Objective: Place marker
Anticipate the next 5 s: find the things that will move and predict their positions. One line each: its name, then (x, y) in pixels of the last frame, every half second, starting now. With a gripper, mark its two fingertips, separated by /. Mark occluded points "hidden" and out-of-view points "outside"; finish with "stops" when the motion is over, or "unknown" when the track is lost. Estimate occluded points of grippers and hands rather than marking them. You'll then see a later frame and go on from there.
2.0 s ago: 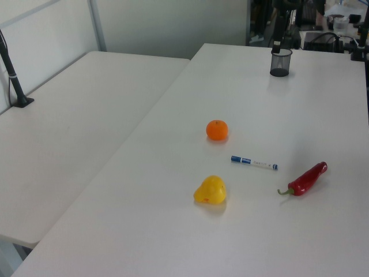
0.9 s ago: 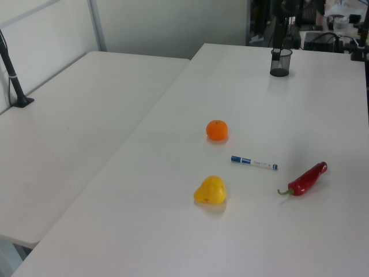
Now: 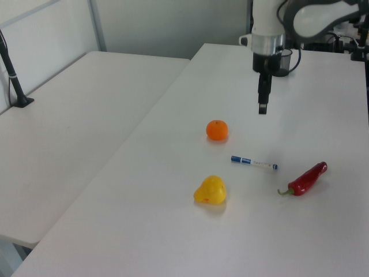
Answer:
blue and white marker: (254, 163) (254, 163) (254, 163) (254, 163) (254, 162) (255, 160) (255, 159) (255, 142) (262, 108) (275, 71) (282, 53)
gripper: (265, 100)/(263, 112) (256, 128)/(253, 143) (252, 143)/(248, 158) (251, 148)/(248, 162) (252, 153)/(249, 165) (251, 158)/(251, 164) (251, 160)/(251, 163) (248, 145)/(247, 148) (257, 110)/(256, 112) (272, 71)/(270, 72) (278, 57)/(276, 59)

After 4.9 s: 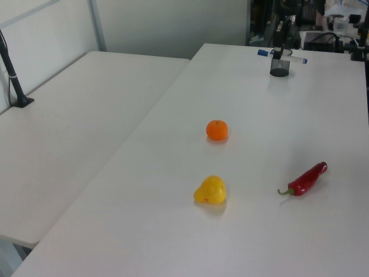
blue and white marker: (283, 57) (281, 38) (272, 16) (276, 14) (280, 22) (282, 35) (280, 44) (280, 49) (280, 54) (281, 57) (281, 57)
gripper: (278, 58)/(277, 60) (275, 38)/(274, 39) (267, 15)/(265, 16) (274, 11)/(271, 12) (281, 19)/(278, 20) (280, 31)/(277, 32) (280, 43)/(277, 44) (280, 45)/(274, 47) (286, 41)/(270, 47) (291, 30)/(274, 35) (307, 13)/(290, 15)

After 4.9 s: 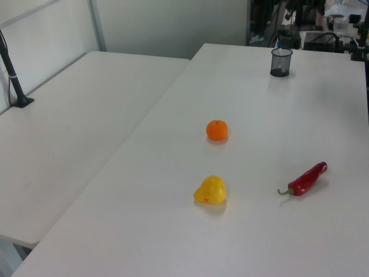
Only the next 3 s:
gripper: (303, 17)/(286, 20) outside/(292, 1) (300, 10)/(286, 13) (289, 26)/(282, 33) (283, 32)/(281, 40) stops

